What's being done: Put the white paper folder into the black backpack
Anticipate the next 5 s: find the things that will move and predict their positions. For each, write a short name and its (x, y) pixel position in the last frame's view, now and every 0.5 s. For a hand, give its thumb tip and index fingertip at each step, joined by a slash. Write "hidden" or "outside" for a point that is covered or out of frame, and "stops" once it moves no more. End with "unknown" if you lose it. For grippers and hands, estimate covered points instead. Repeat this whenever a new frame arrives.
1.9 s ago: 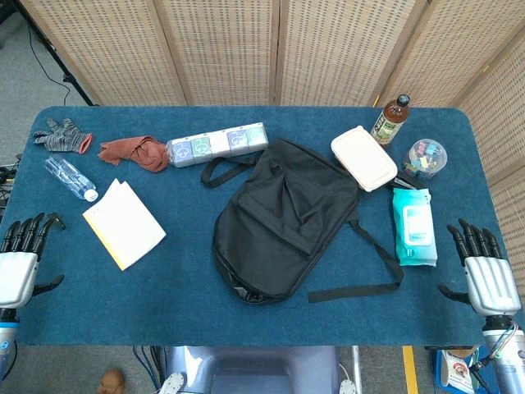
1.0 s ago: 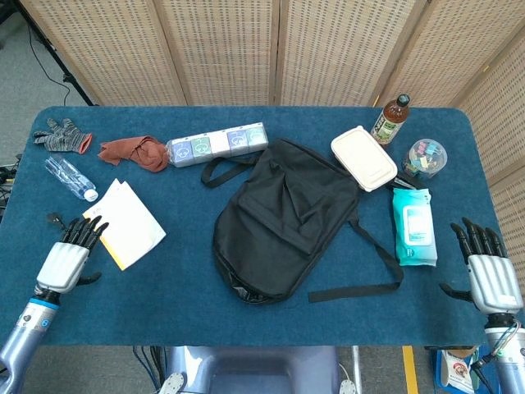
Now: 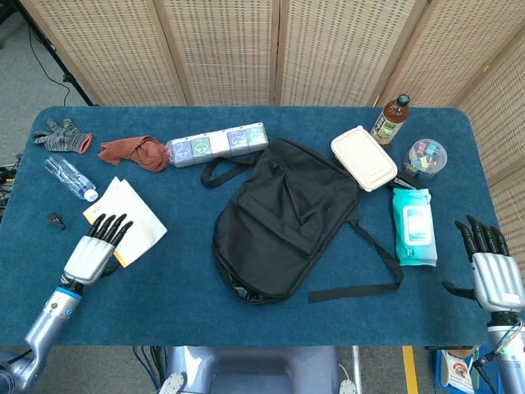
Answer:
white paper folder: (125, 222) (126, 218) (126, 217) (127, 216) (127, 215) (126, 210) (127, 198) (128, 187) (126, 184) (125, 182) (119, 180)
left robot hand: (121, 262)/(133, 222) (125, 256)/(140, 225) (128, 251)/(144, 223) (129, 246)/(145, 219) (130, 239)/(138, 225) (131, 228)/(136, 219) (130, 208)/(134, 201) (126, 200)/(130, 193) (123, 202)/(129, 193) (122, 202)/(128, 192) (117, 200)/(123, 190)
right robot hand: (443, 282)/(455, 221) (442, 281)/(456, 220) (442, 281)/(456, 220) (440, 283)/(454, 221) (438, 284)/(451, 222) (426, 289)/(435, 227) (402, 288)/(403, 227) (368, 287)/(355, 231) (315, 287)/(301, 236) (282, 291)/(265, 242) (268, 294)/(252, 249)

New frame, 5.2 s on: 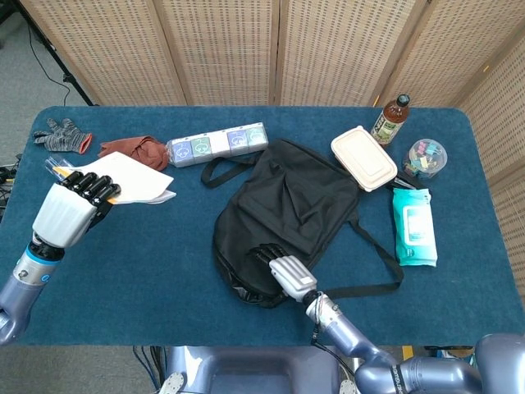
white paper folder: (116, 179) (111, 178) (107, 176) (106, 176) (112, 181) (135, 193) (187, 225) (249, 259) (279, 279) (274, 273) (263, 259)
left robot hand: (114, 199)/(120, 188) (109, 198)/(114, 187) (106, 198)/(110, 185) (103, 198)/(108, 185) (109, 202)/(113, 191) (125, 217)/(132, 205) (166, 251)/(178, 240) (222, 275)/(234, 271) (257, 285)/(269, 289) (257, 280)/(269, 282) (251, 271)/(263, 273)
right robot hand: (264, 294)/(249, 251) (263, 284)/(250, 250) (262, 271)/(256, 253) (265, 268)/(260, 254) (274, 265)/(270, 248) (290, 247)/(286, 228) (307, 231)/(303, 206) (309, 230)/(306, 202) (311, 235)/(307, 205) (316, 232)/(311, 201) (316, 233)/(310, 201)

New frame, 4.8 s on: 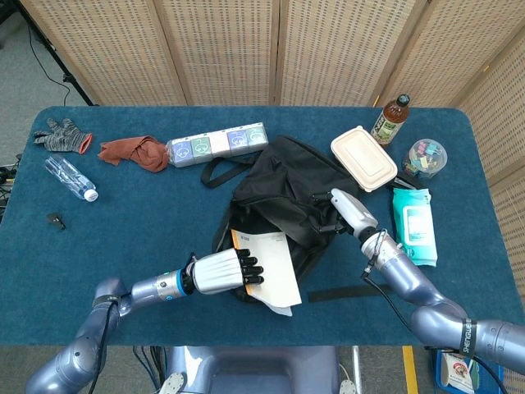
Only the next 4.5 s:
white paper folder: (267, 268) (258, 245) (257, 228) (260, 221) (262, 216) (262, 218) (262, 218) (260, 221) hidden hidden
left robot hand: (252, 277)/(263, 280) (250, 262)/(262, 262) (250, 250)/(261, 248) (254, 245)/(265, 241) (256, 237)/(269, 229) (245, 243)/(267, 227) (194, 217)/(211, 190) (159, 200)/(167, 163) (140, 201)/(142, 157) (117, 210)/(112, 160)
right robot hand: (318, 229)/(313, 198) (312, 238)/(305, 207) (308, 244)/(301, 214) (309, 249)/(299, 218) (313, 248)/(303, 218) (314, 242)/(306, 214) (296, 263)/(288, 235) (267, 305)/(254, 273) (283, 298)/(270, 246) (324, 278)/(313, 218)

